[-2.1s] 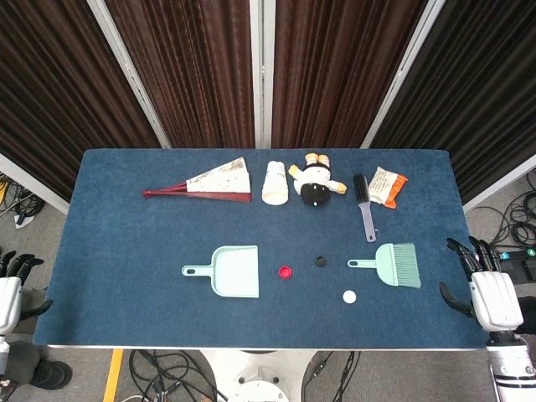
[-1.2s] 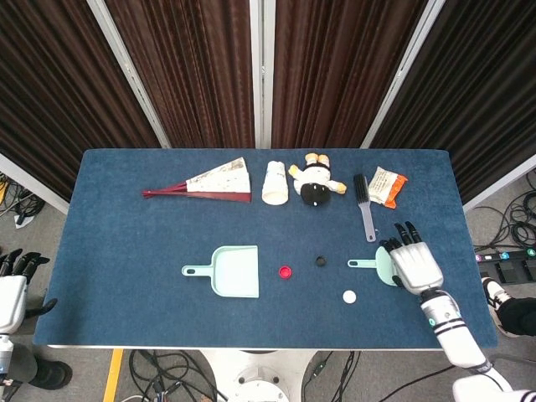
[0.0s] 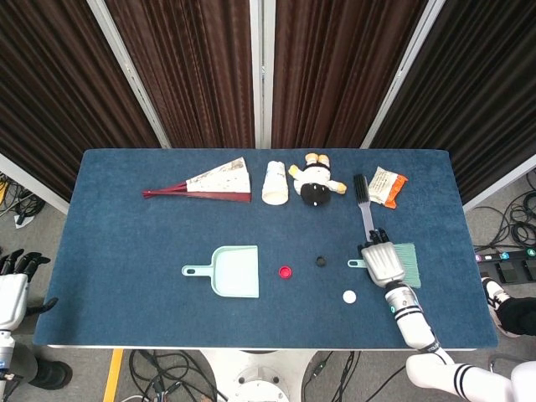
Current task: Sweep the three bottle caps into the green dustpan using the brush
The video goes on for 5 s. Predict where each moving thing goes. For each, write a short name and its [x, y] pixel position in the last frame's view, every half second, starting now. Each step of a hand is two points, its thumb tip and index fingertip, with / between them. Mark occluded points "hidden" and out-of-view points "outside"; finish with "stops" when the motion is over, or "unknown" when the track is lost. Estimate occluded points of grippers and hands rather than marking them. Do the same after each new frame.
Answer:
green hand brush: [390, 265] [388, 266] [396, 253] [407, 238] [414, 230] [417, 231] [418, 232] [417, 236] [392, 249] [349, 262] [308, 265]
left robot hand: [58, 299]/[50, 260] [58, 297]/[52, 258] [82, 281]/[83, 241] [130, 275]/[137, 239] [177, 280]/[187, 251] [190, 283]/[200, 255] [192, 280]/[201, 255] [194, 278]/[201, 255] [193, 277]/[202, 253] [193, 276]/[202, 252] [197, 276]/[207, 253]
right robot hand: [368, 266]/[359, 247] [364, 267]/[356, 249] [374, 259]/[366, 237] [384, 247]/[378, 223] [389, 239]/[384, 215] [391, 240]/[387, 216] [393, 241]/[390, 217] [394, 244]/[390, 220] [373, 254]/[368, 230] [331, 267]/[325, 244] [291, 271]/[285, 250]

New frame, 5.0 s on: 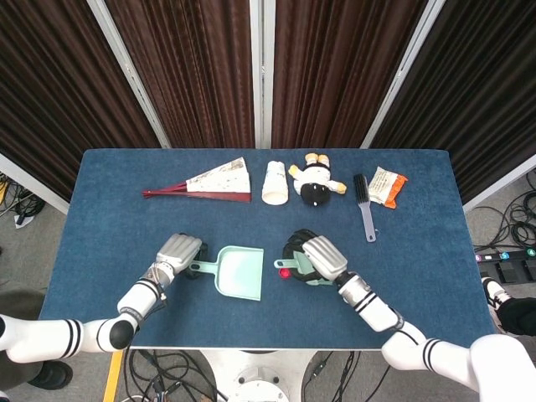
green hand brush: [308, 265] [279, 264] [344, 286] [350, 291] [314, 278] [279, 272] [252, 269] [251, 259] [292, 250] [335, 251] [344, 255]
green dustpan: [234, 272] [236, 274] [239, 276] [239, 275] [239, 276] [241, 276] [245, 277] [244, 275] [240, 271] stops
red bottle cap: [285, 272] hidden [283, 273] [283, 273] [283, 273] hidden hidden hidden [239, 264] stops
black bottle cap: hidden hidden [286, 263] [286, 263] [286, 263] hidden hidden hidden [242, 254] stops
left robot hand: [197, 276]/[207, 253] [198, 276]/[209, 254] [201, 278]/[211, 254] [201, 278]/[211, 254] [201, 279]/[211, 255] [204, 280]/[214, 255] [208, 280]/[218, 255] [206, 277]/[216, 252] [191, 267]/[202, 237] [162, 254]/[169, 216] [124, 245]/[122, 204]
right robot hand: [291, 271]/[285, 250] [262, 269]/[255, 251] [329, 291]/[322, 270] [335, 293]/[329, 273] [299, 282]/[294, 262] [264, 274]/[260, 256] [238, 273]/[234, 253] [237, 262]/[234, 244] [279, 253]/[275, 236] [321, 258]/[311, 235] [335, 263]/[317, 230]

